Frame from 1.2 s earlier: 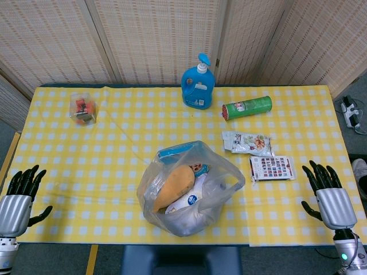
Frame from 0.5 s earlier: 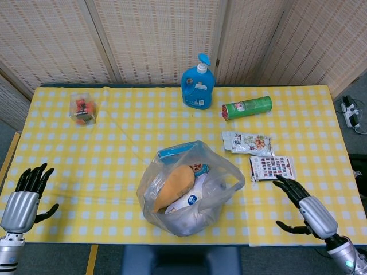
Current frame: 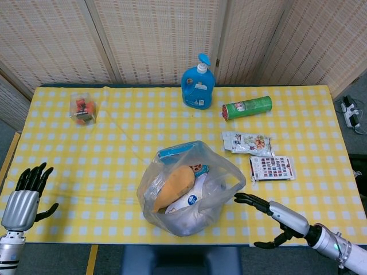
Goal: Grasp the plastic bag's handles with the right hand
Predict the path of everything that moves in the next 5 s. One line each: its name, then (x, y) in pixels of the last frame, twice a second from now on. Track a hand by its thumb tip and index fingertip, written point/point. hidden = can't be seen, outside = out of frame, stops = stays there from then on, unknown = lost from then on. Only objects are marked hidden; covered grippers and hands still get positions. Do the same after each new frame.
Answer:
right robot hand: (255, 244)/(235, 200) (248, 233)/(228, 186) (239, 229)/(217, 185) (224, 234)/(198, 191) (213, 233)/(186, 191) (202, 235)/(176, 194) (192, 237)/(164, 197) (181, 235)/(150, 192) (170, 230)/(141, 189) (163, 227)/(134, 185) (155, 224)/(127, 179)

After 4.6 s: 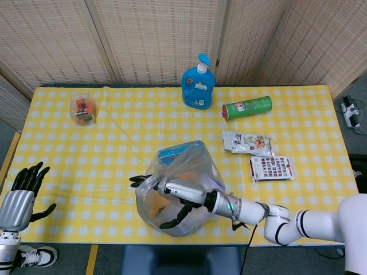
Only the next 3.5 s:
right robot hand: (160, 226)/(131, 185) (154, 224)/(126, 178) (149, 217)/(120, 168) (145, 214)/(116, 166) (143, 209)/(114, 163) (144, 189)/(126, 173) (146, 173)/(148, 179) (147, 158)/(158, 170)

